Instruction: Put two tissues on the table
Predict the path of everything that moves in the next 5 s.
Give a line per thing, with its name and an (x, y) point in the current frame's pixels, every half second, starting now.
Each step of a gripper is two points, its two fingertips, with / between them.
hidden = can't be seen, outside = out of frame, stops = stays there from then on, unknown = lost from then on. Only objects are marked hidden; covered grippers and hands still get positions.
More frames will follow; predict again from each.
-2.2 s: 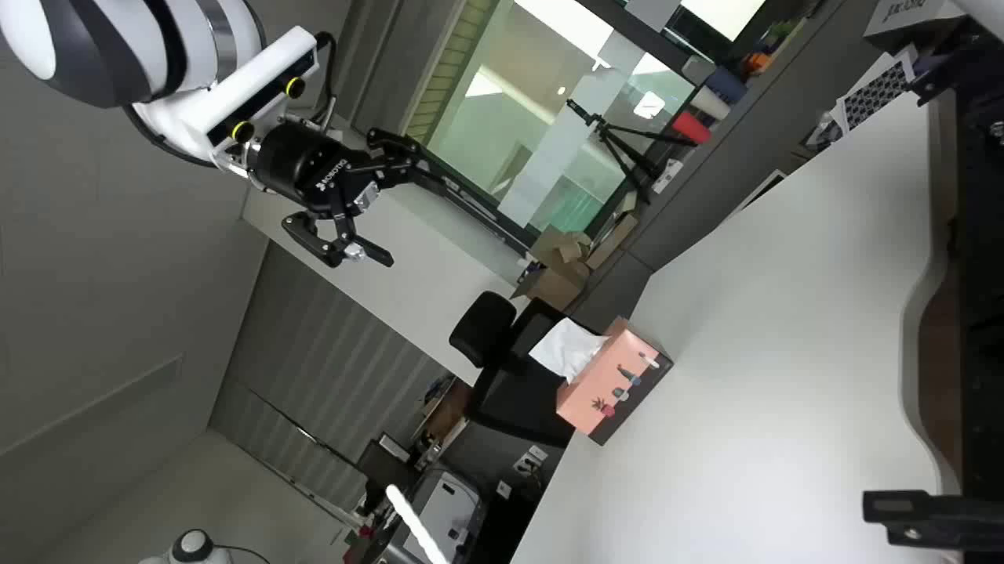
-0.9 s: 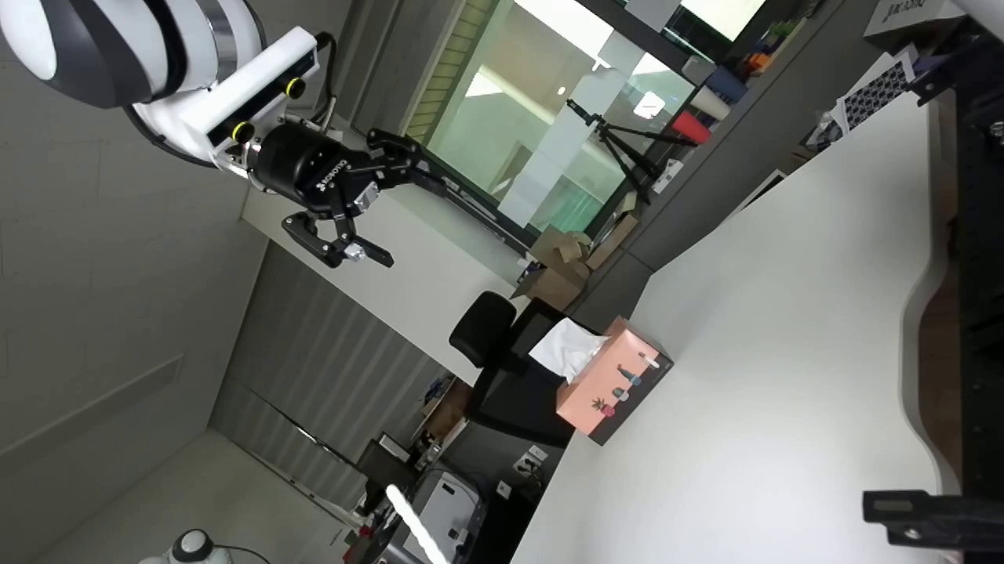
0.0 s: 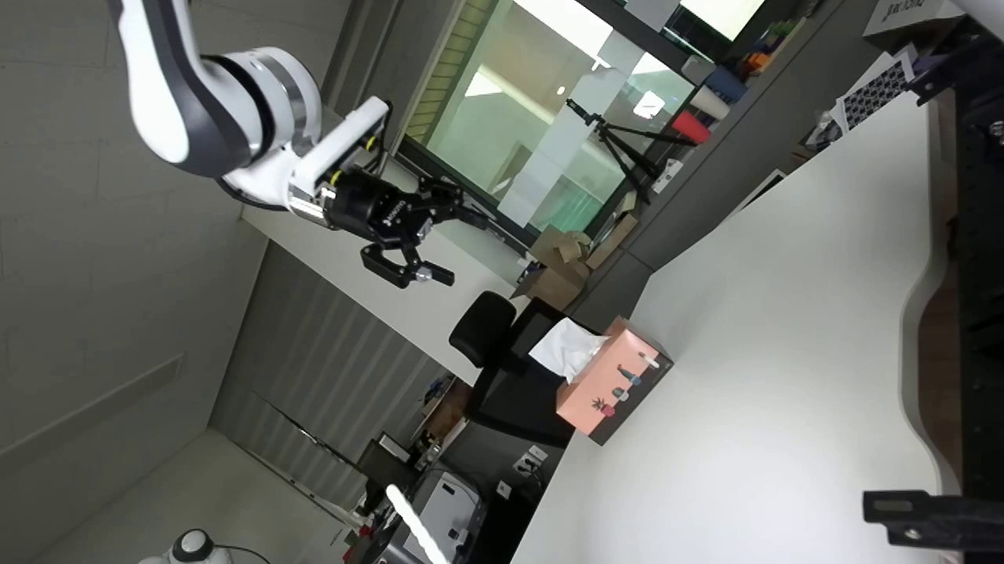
black two-finger gripper: (453, 280)/(486, 224) (496, 283)/(517, 234) (500, 291)/(519, 243) (500, 291)/(519, 243) (507, 292)/(526, 246) (515, 292)/(532, 249) (521, 293)/(538, 252) (521, 293)/(538, 253) (518, 304)/(534, 267) (517, 326)/(530, 292) (531, 337)/(541, 303)

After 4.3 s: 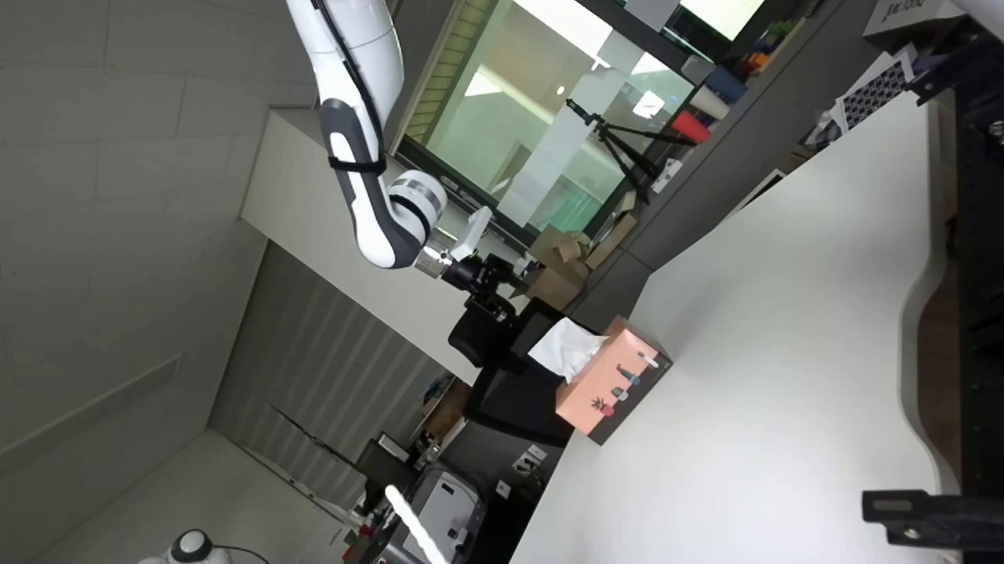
white tissue: (569, 349) (569, 349) (569, 349) (570, 349) (570, 349) (567, 348) (546, 338) (525, 329) (510, 332) (495, 339) (508, 365)
black two-finger gripper: (513, 323)/(527, 288) (526, 333)/(537, 299) (540, 344)/(547, 311) (552, 354)/(557, 322) (557, 347)/(560, 331) (554, 338)/(556, 335) (525, 323)/(526, 320) (495, 307)/(497, 304) (469, 309)/(472, 306) (444, 315)/(447, 312) (452, 338)/(455, 335)

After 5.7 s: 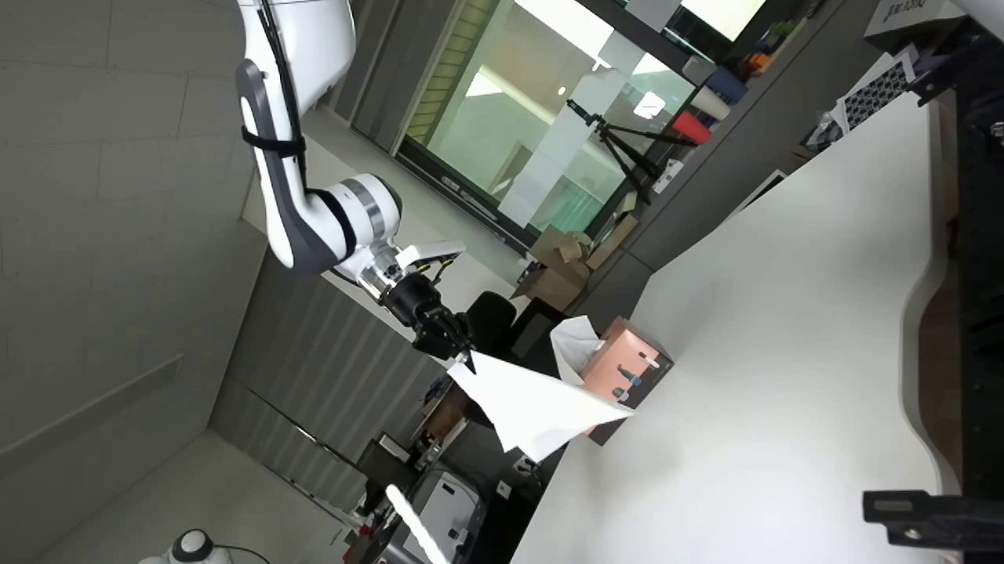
white tissue: (533, 406) (553, 417) (554, 417) (540, 435) (532, 468) (539, 497) (530, 508) (541, 503) (551, 501) (560, 500) (576, 499)
black two-finger gripper: (472, 373)/(475, 370) (491, 378)/(494, 374) (493, 378)/(496, 374) (485, 396)/(488, 394) (479, 427)/(483, 425) (484, 454)/(489, 452) (476, 458)/(480, 457) (484, 455)/(488, 453) (493, 456)/(497, 454) (501, 453)/(506, 452) (515, 449)/(520, 448)

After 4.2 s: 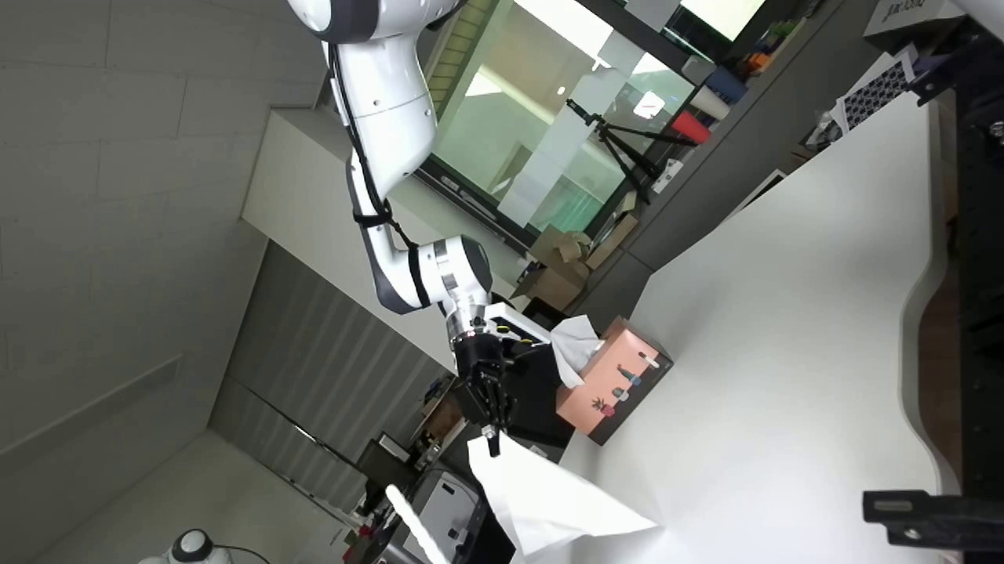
white tissue: (551, 501) (566, 500) (582, 498) (599, 496) (621, 495) (643, 494) (653, 495) stops
black two-finger gripper: (493, 456)/(497, 454) (507, 451)/(511, 450) (521, 447)/(525, 447) (536, 444)/(541, 444) (558, 449)/(563, 446) (579, 453)/(585, 449) (575, 431)/(590, 418) (565, 410)/(585, 388) (558, 402)/(577, 376) (552, 399)/(573, 372) (546, 396)/(569, 368)

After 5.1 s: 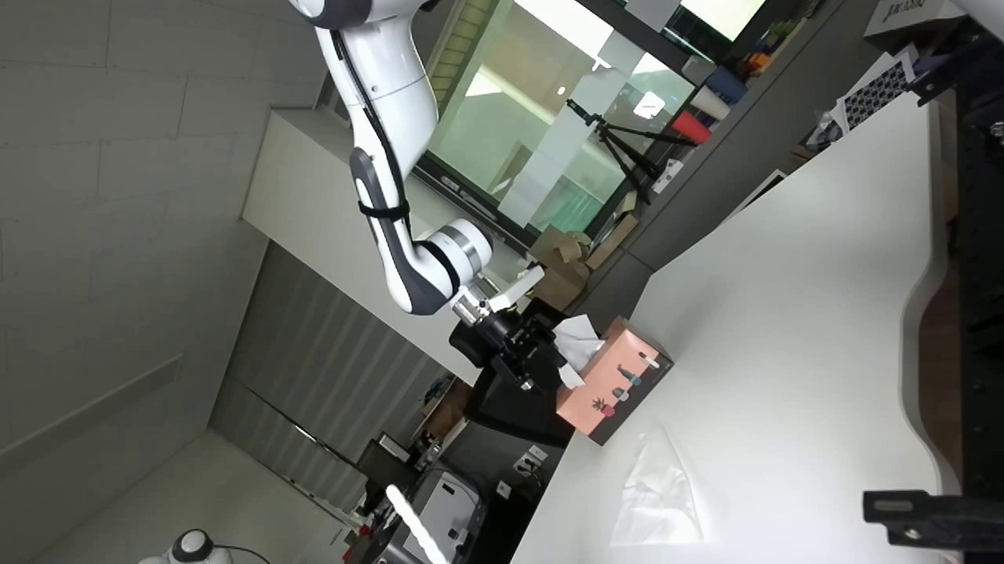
black two-finger gripper: (537, 395)/(566, 365) (535, 384)/(566, 348) (534, 372)/(566, 331) (531, 362)/(565, 318) (530, 360)/(563, 318) (536, 363)/(568, 324) (542, 367)/(573, 332) (545, 370)/(576, 339) (552, 369)/(577, 348) (558, 363)/(568, 354) (550, 359)/(554, 356)

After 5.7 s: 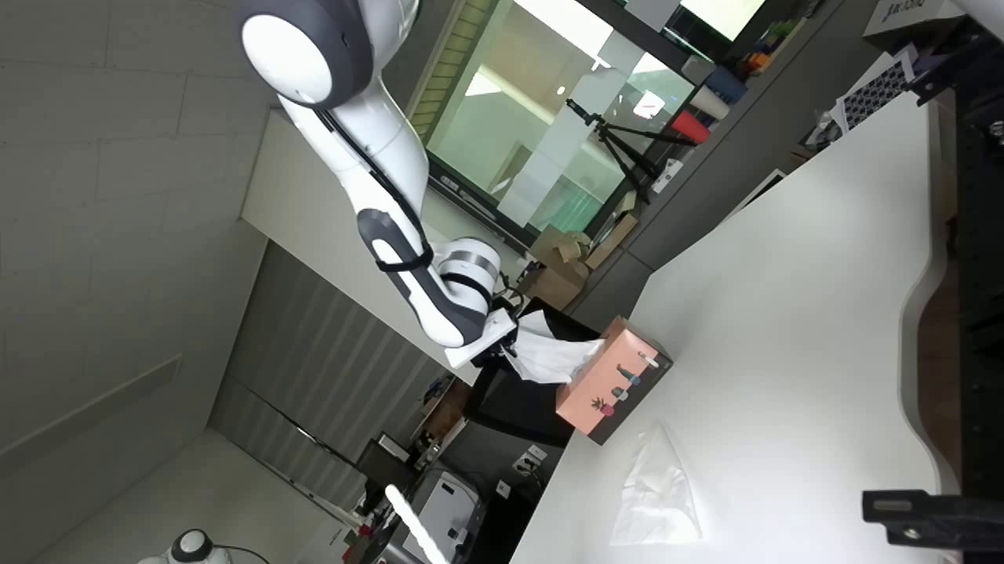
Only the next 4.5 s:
white tissue: (546, 352) (523, 364) (508, 390) (540, 410) (593, 421) (612, 431) (621, 446) (608, 478) (610, 506) (609, 508)
black two-finger gripper: (513, 356)/(516, 352) (475, 366)/(478, 363) (453, 378)/(456, 375) (482, 394)/(485, 391) (539, 404)/(542, 401) (587, 416)/(590, 411) (600, 427)/(603, 422) (576, 459)/(589, 441) (547, 481)/(578, 435) (537, 475)/(566, 429)

